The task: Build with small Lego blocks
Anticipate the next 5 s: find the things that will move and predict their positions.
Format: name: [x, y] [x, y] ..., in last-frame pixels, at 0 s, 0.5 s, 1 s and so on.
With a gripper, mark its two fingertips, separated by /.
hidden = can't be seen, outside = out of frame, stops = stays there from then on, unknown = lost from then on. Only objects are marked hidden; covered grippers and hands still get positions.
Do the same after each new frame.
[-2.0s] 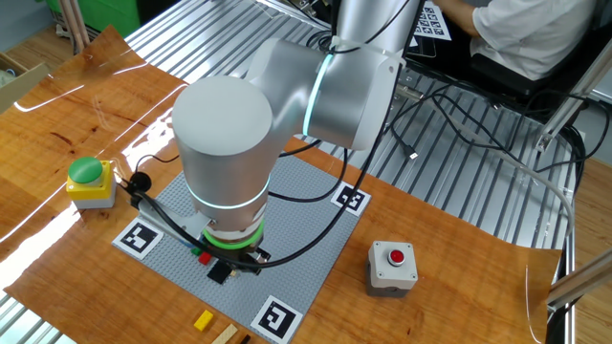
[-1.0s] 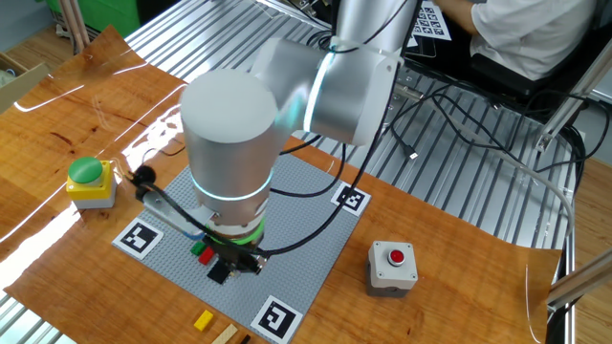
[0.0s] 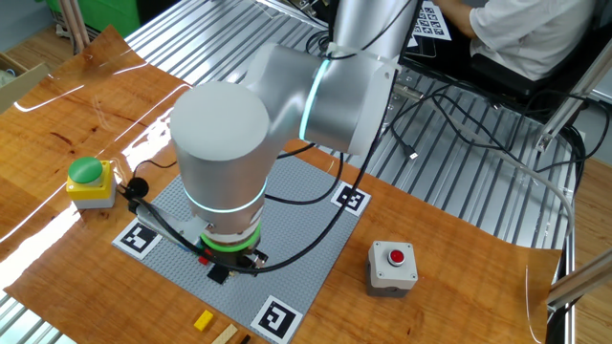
gripper: [236, 268]/[236, 268] [235, 270]/[235, 270] [236, 267]/[236, 267] [231, 273]/[231, 273] [224, 272]/[224, 272] [224, 273]/[224, 273] [222, 275]/[222, 275] [220, 284]/[212, 279] [213, 307]/[204, 301] [210, 317]/[201, 310] [209, 320]/[200, 313]

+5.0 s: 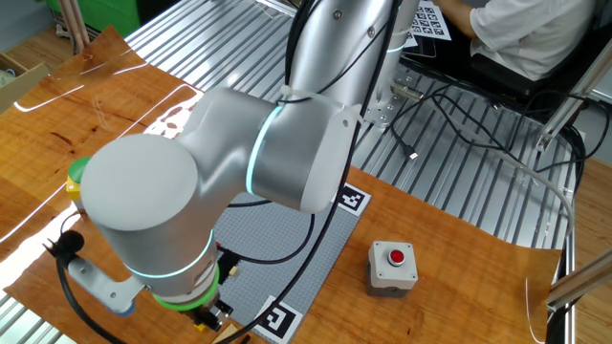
yellow Lego brick: [204, 320] [204, 320] hidden hidden [247, 283] [250, 275] [244, 276] [243, 277] [241, 277] stops
gripper: [209, 320]/[200, 313] [210, 325]/[202, 318] [213, 322]/[208, 318] [233, 313]/[228, 308] [253, 284]/[247, 281] [256, 276]/[250, 272] [251, 277]/[246, 273] [249, 276]/[244, 272] [248, 277]/[243, 273] [254, 280]/[238, 269] [255, 278]/[238, 266]

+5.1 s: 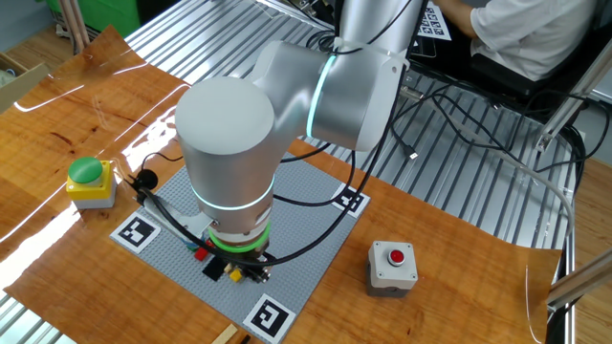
gripper: [255, 276]/[239, 265] [250, 272]/[243, 268] [245, 266]/[245, 266] [243, 265]/[243, 265] [242, 269]/[242, 269] [242, 270]/[242, 270] [243, 264]/[243, 264] [242, 267]/[242, 267] [243, 275]/[238, 270] stops

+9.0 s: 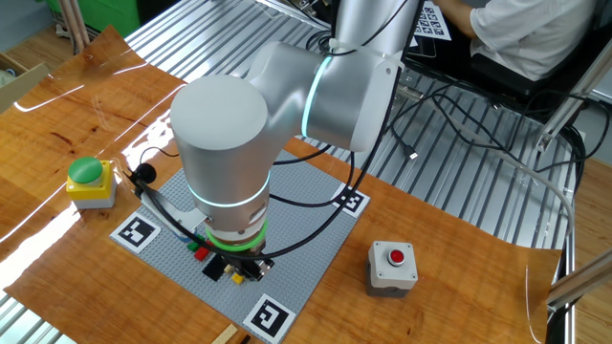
gripper: [249, 276]/[242, 269] [250, 272]/[242, 266] [245, 269]/[245, 269] [242, 271]/[242, 271] [236, 270]/[236, 270] [217, 266]/[217, 266] [186, 258]/[186, 258] [166, 251]/[166, 251] [162, 249]/[162, 249] [181, 244]/[181, 244] [206, 235]/[206, 235]

